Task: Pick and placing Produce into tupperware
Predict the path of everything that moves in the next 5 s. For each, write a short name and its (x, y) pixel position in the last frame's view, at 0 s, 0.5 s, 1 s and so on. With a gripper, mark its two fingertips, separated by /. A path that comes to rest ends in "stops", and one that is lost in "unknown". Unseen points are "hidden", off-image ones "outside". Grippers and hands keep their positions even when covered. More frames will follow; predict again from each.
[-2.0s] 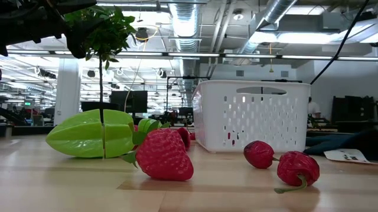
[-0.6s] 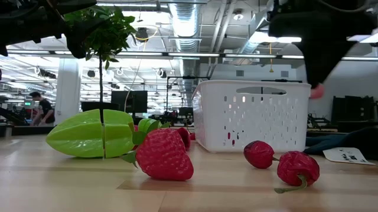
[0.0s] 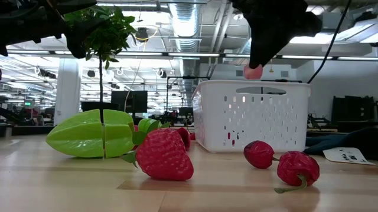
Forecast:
small pink fruit: (253, 71) (258, 84) hidden hidden hidden hidden hidden hidden hidden hidden hidden
robot's left gripper: (104, 19)/(97, 3) (104, 19)/(97, 3) (104, 20)/(97, 4) (108, 29)/(100, 14) (126, 52)/(121, 40) (144, 61)/(141, 49) stops
robot's right gripper: (253, 68)/(256, 69) (256, 79)/(260, 80) (250, 77)/(263, 82) (254, 44)/(264, 53) outside outside outside outside outside outside outside

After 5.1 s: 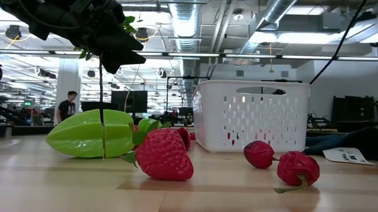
robot's right gripper: outside outside outside outside outside outside outside (282, 68)/(285, 69) (243, 73)/(248, 75) (244, 69)/(256, 75) (266, 9)/(274, 32)

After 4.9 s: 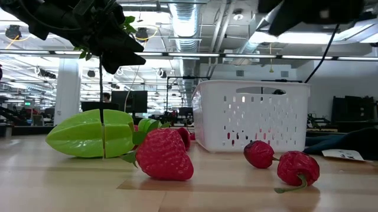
wrinkled red fruit with thick green stem: (298, 170) (298, 170) (298, 170) (298, 170) (298, 170) (298, 170) (298, 170) (276, 163) (239, 82) (232, 61) (246, 81)
robot's right gripper: (261, 14)/(271, 35) (334, 80)/(330, 97) (349, 115)/(344, 129) (289, 115)/(299, 135) (301, 121)/(315, 143) (301, 166)/(316, 176) (296, 173)/(307, 179) (280, 163)/(285, 169) (230, 77)/(237, 90) (243, 37)/(246, 40) (243, 71)/(247, 70)

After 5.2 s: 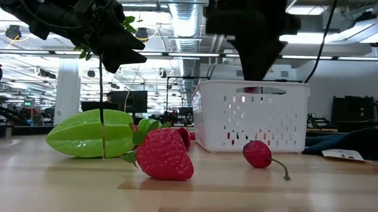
red cherry with long thin stem: (259, 155) (259, 155) (276, 161) stops
white plastic basket: (251, 117) (253, 117) (284, 111) (282, 111) (280, 111) (267, 113) (248, 115) stops
robot's right gripper: (250, 87)/(256, 85) (278, 86)/(292, 81) (297, 57)/(309, 61) outside (364, 65)/(365, 66) (294, 121)/(294, 121) (279, 124)/(280, 124) outside/(377, 114) (318, 96)/(328, 116) (312, 152)/(318, 152) (307, 177)/(312, 172)

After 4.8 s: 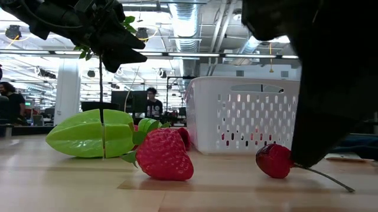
red cherry with long thin stem: (276, 161) (272, 156) (251, 97) (244, 21) (234, 67) hidden hidden hidden hidden hidden hidden
robot's right gripper: (300, 162)/(307, 160) (319, 179)/(319, 179) (297, 117)/(297, 117) (265, 34)/(265, 34) (252, 71)/(253, 71) (250, 80)/(258, 76) outside/(246, 3) outside/(162, 21) (116, 35)/(155, 70) (128, 105)/(158, 111) (126, 126)/(155, 125)

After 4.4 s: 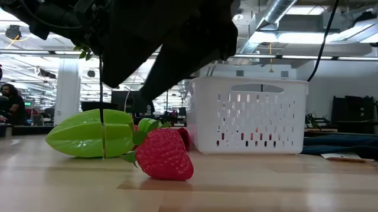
large red strawberry: (162, 154) (162, 153) (162, 153) (141, 155) (37, 170) (43, 169) (48, 168) (49, 168) (50, 168) (49, 168) (44, 168)
robot's right gripper: (116, 88)/(150, 100) (126, 127)/(156, 125) (135, 125)/(138, 125) (124, 106)/(124, 107) (113, 92)/(118, 94) outside/(121, 81) (32, 63)/(122, 121) (25, 60)/(115, 117) (14, 51)/(114, 115) outside/(121, 113) (9, 157)/(129, 188)

